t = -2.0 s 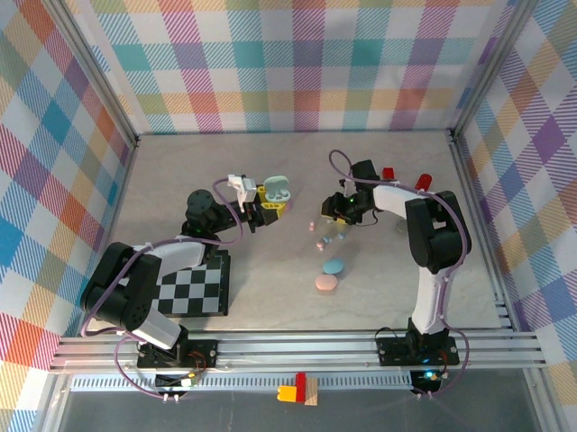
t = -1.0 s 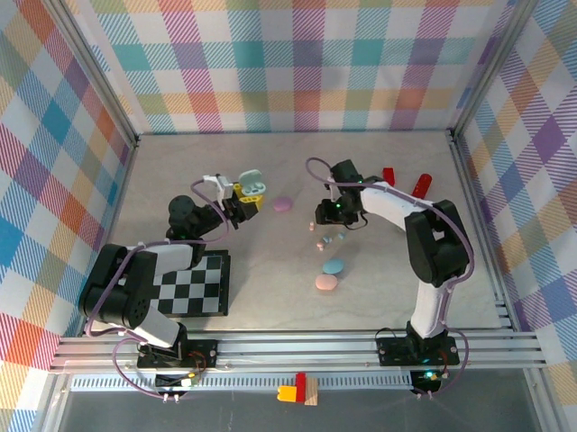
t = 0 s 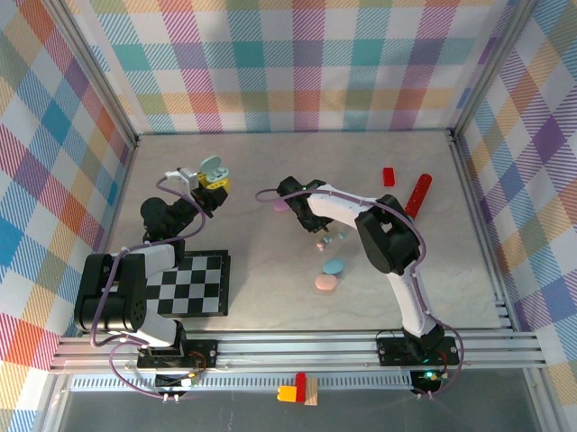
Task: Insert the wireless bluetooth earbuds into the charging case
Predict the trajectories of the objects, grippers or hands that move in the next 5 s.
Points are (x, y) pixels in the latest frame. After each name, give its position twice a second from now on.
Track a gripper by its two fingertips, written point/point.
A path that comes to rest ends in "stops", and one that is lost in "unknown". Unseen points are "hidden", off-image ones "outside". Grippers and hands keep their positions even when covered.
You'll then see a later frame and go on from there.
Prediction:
mint green charging case: (214, 169) (215, 170) (243, 175) (281, 180) (292, 182) (303, 185) (306, 185) (307, 185) (306, 186) (305, 186) (304, 178)
robot's left gripper: (219, 173)/(226, 179) (219, 173)/(227, 179) (248, 179)/(255, 186) (287, 184)/(293, 193) (303, 185)/(308, 195) (310, 188)/(315, 198) (310, 186)/(316, 196) (311, 185)/(316, 194) (309, 189)/(314, 199) (308, 186)/(313, 196) (308, 177)/(313, 187)
robot's right gripper: (322, 222)/(328, 218) (323, 221)/(327, 218) (326, 210)/(332, 209) (322, 189)/(328, 190) (307, 183)/(312, 184) (302, 182)/(306, 184) (301, 184)/(305, 185) (303, 182)/(310, 184) (306, 165)/(313, 165) (303, 174)/(310, 175) (307, 179)/(317, 186)

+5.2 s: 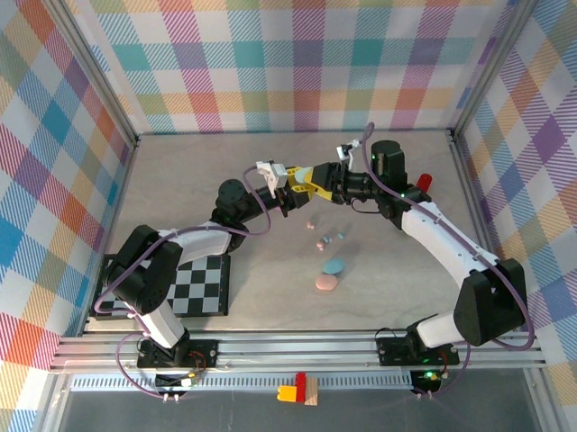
mint green charging case: (304, 175) (302, 175) (330, 187) (325, 204) stops
pink charging case: (326, 282) (326, 282) (326, 282) (326, 282) (326, 282) (326, 282) (326, 282) (327, 280) (322, 248) (325, 237) (327, 230)
robot's left gripper: (310, 175)/(315, 184) (308, 173)/(314, 185) (288, 182)/(303, 209) (284, 196)/(300, 223) (307, 226)/(316, 257) (321, 269)/(323, 297) (321, 275)/(323, 295) (325, 276)/(326, 287) (319, 242)/(323, 253) (324, 234)/(328, 245) (324, 231)/(329, 244)
robot's right gripper: (305, 179)/(310, 187) (305, 176)/(307, 180) (331, 184)/(334, 189) (324, 200)/(328, 204) (322, 195)/(333, 206) (340, 186)/(357, 195) (347, 196)/(364, 204) (351, 203)/(369, 211) (343, 222)/(356, 228) (331, 233)/(338, 240) (329, 233)/(332, 236)

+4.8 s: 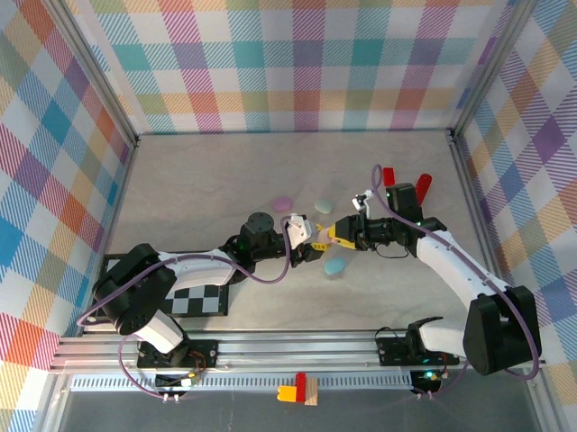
pink charging case: (327, 235) (325, 222) (325, 193) (324, 190) (324, 190) (324, 192) (323, 201) (322, 204) (320, 204) stops
robot's left gripper: (325, 234)/(329, 245) (316, 206)/(326, 229) (316, 192)/(324, 217) (321, 185)/(326, 205) (324, 186)/(328, 202) (326, 189)/(328, 201) (325, 195)/(326, 206) (322, 203)/(321, 214) stops
robot's right gripper: (329, 234)/(333, 239) (330, 222)/(333, 225) (331, 191)/(330, 196) (331, 188)/(330, 193) (330, 189)/(329, 194) (330, 190)/(329, 196) (334, 184)/(344, 188) (324, 219)/(340, 199) (328, 207)/(347, 186) (325, 195)/(342, 181) (320, 195)/(323, 192)

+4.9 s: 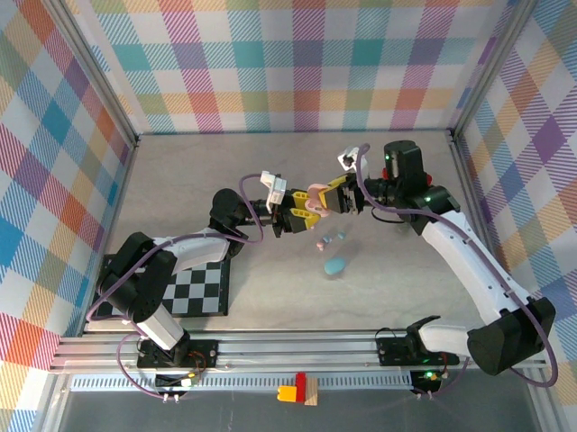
pink charging case: (318, 200) (318, 202) (317, 200) (315, 199) (315, 199) (315, 197) (302, 190) (277, 177) (262, 170) stops
robot's left gripper: (320, 205)/(319, 215) (320, 205)/(319, 218) (320, 204)/(319, 221) (320, 204)/(319, 219) (320, 206)/(319, 217) (318, 204)/(318, 214) (306, 196)/(307, 206) (272, 178)/(276, 186) (265, 174)/(269, 183) stops
robot's right gripper: (320, 195)/(326, 189) (322, 195)/(323, 194) (321, 192)/(322, 191) (319, 192)/(320, 191) (319, 193)/(320, 191) (321, 201)/(335, 177) (342, 198)/(360, 187) (322, 223)/(340, 222) (313, 242)/(329, 246) (308, 235)/(324, 239) (305, 235)/(321, 238)

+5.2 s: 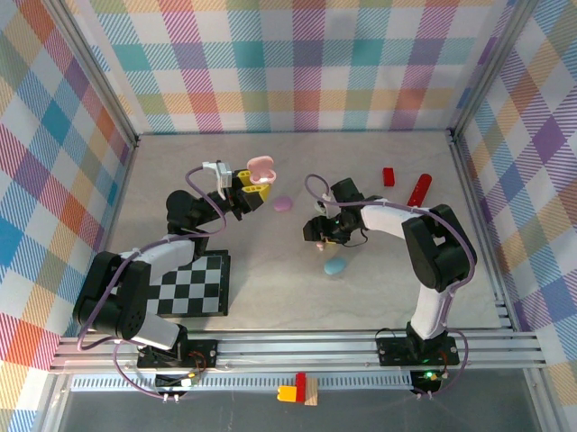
pink charging case: (261, 170) (261, 171) (262, 171) (262, 171) (262, 170) (263, 172) (267, 175) (293, 194) (302, 201) (298, 194) (293, 189)
pink earbud: (320, 246) (318, 247) (316, 248) (315, 249) (318, 246) hidden hidden (327, 204) (332, 238) hidden hidden
robot's left gripper: (264, 175)/(268, 184) (264, 176)/(268, 185) (265, 176)/(269, 185) (265, 176)/(269, 185) (265, 176)/(269, 185) (265, 176)/(269, 185) (270, 181)/(274, 190) (293, 198)/(297, 209) (302, 206)/(305, 217) (301, 199)/(304, 209) (291, 191)/(295, 201)
robot's right gripper: (306, 239)/(322, 240) (308, 244)/(320, 245) (311, 245)/(318, 246) (311, 247)/(317, 248) (313, 246)/(316, 246) (341, 233)/(345, 233) (350, 226)/(354, 225) (329, 199)/(332, 198) (309, 197)/(310, 195) (313, 205)/(325, 199) (374, 192)/(393, 198)

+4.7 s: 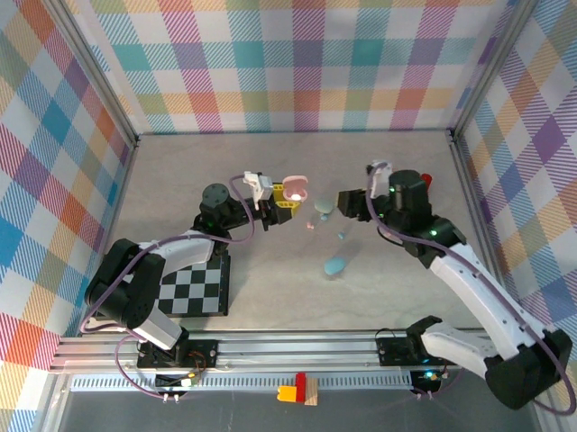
pink earbud: hidden hidden (386, 236) (385, 236) (383, 238) (380, 240) (380, 240) (377, 242) (373, 242) (369, 239) hidden
robot's right gripper: (339, 195)/(356, 192) (374, 216)/(393, 224) (380, 233)/(396, 241) (383, 228)/(390, 231) (378, 231)/(387, 235) (373, 231)/(383, 235) (373, 231)/(385, 236) (369, 236)/(380, 241) (370, 239)/(376, 242) (369, 239)/(373, 240) (346, 209)/(350, 209)

